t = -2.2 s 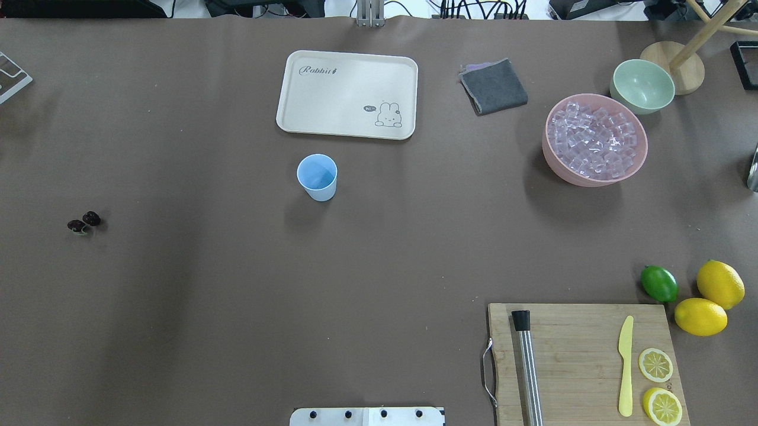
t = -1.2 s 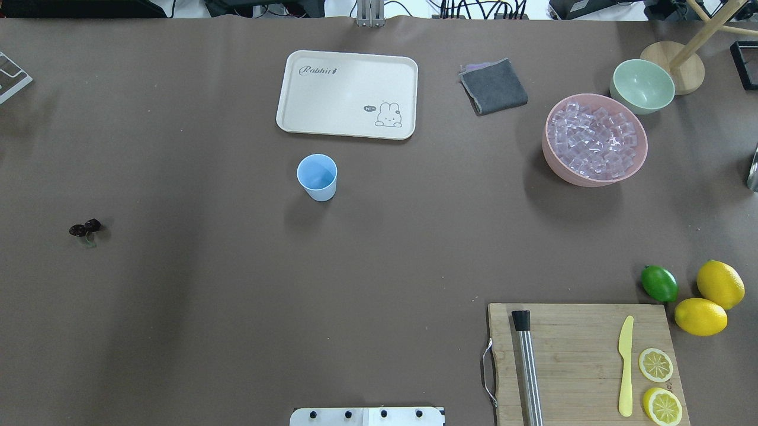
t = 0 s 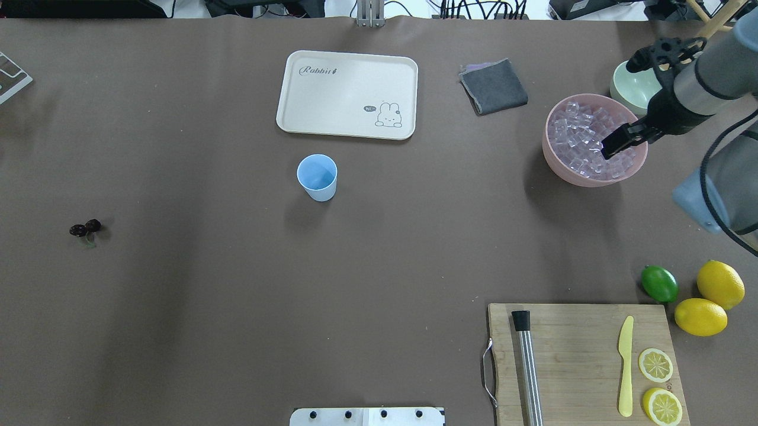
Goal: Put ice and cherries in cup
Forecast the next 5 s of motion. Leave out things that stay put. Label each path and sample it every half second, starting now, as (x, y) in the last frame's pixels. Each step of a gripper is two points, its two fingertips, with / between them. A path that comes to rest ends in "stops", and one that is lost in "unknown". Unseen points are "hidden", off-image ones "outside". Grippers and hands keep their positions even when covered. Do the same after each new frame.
clear ice cube: (577, 162) (577, 162) (577, 162) (577, 164) (577, 162) (568, 147) (482, 128) (399, 124) hidden hidden hidden
right gripper: (602, 147)/(606, 157) (581, 152)/(604, 159) (562, 158)/(601, 162) (566, 164)/(589, 168) (569, 161)/(584, 164) (560, 147)/(575, 149) (473, 132)/(489, 134) (352, 131)/(370, 136) (295, 139)/(313, 142) (301, 152)/(321, 155) (330, 154)/(358, 157)

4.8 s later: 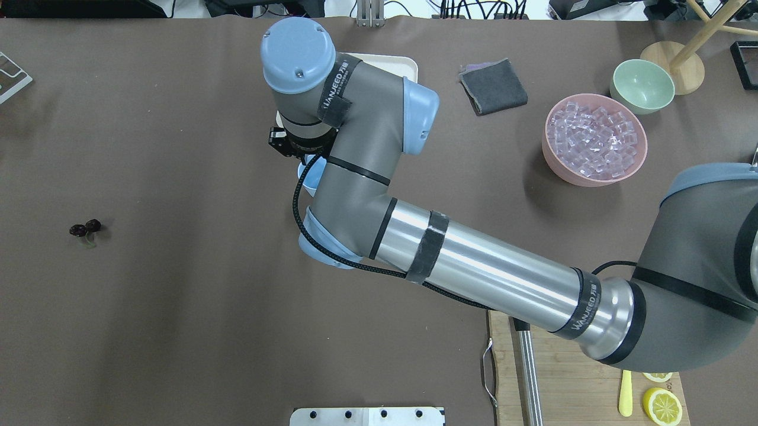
right gripper: (301, 161)/(324, 164) (374, 143)/(408, 145) (471, 129)/(508, 126) (567, 133)/(601, 123) (600, 147)/(632, 135) (598, 155)/(628, 145) (599, 160)/(627, 149) (599, 161)/(625, 151) (601, 162)/(620, 155) stops

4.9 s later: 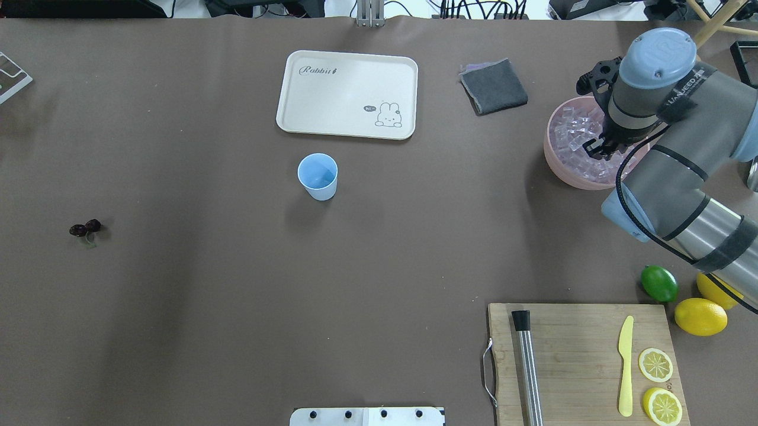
right gripper: (598, 157)/(617, 153) (601, 163)/(624, 154) (600, 167)/(625, 155) (596, 169)/(622, 156) (596, 172)/(621, 157) (598, 173)/(620, 159) (602, 169)/(616, 161) (600, 168)/(614, 161) (584, 163)/(607, 149) (572, 154)/(599, 139) (562, 142)/(590, 130)

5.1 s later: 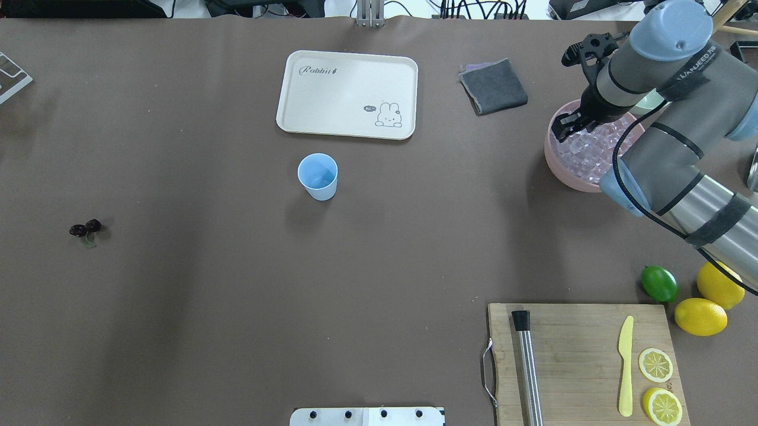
clear ice cube: (576, 148) (576, 148) (576, 148) (576, 148) (569, 141) (554, 125) (494, 124) (391, 138) (354, 156) (328, 175) (320, 181)
right gripper: (560, 140)/(589, 129) (566, 140)/(595, 130) (566, 145)/(597, 133) (568, 150)/(593, 140) (562, 144)/(580, 137) (546, 128)/(564, 121) (485, 127)/(504, 122) (381, 140)/(400, 139) (341, 152)/(365, 151) (311, 163)/(340, 163) (326, 156)/(365, 155)

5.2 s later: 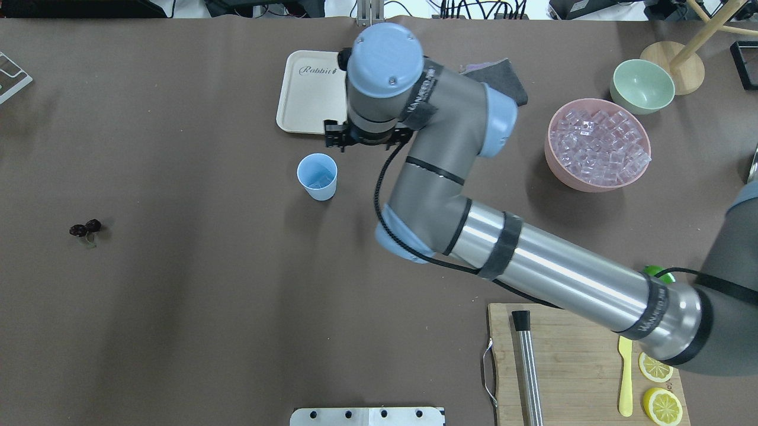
clear ice cube: (634, 156) (634, 156) (634, 156) (634, 156) (634, 158) (633, 160) (626, 150) (558, 133) (424, 142) (353, 160) (338, 169)
right gripper: (342, 149)/(386, 148) (500, 147)/(538, 132) (625, 148)/(650, 135) (628, 158)/(651, 145) (627, 164)/(644, 153) (627, 163)/(640, 155) (620, 151)/(633, 146) (551, 135)/(566, 131) (416, 145)/(433, 141) (343, 160)/(363, 156) (321, 164)/(347, 162)

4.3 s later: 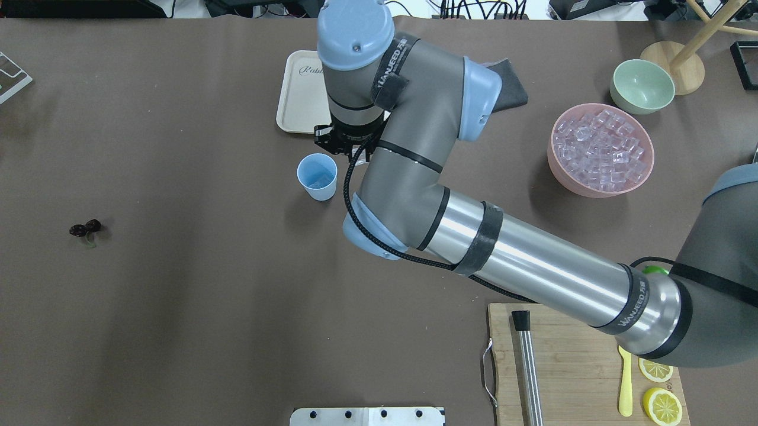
clear ice cube: (361, 155) (345, 164) (330, 173) (322, 178) stops
left gripper: outside outside outside outside outside (18, 131)/(8, 117) (66, 122)/(60, 108) (100, 154)/(97, 140) (86, 186)/(84, 174) (106, 215)/(102, 204) (113, 222)/(108, 211)
right gripper: (353, 159)/(371, 154) (332, 162)/(355, 159) (311, 165)/(339, 164) (350, 145)/(396, 142) (491, 109)/(538, 101) (679, 73)/(724, 65) outside outside outside outside outside

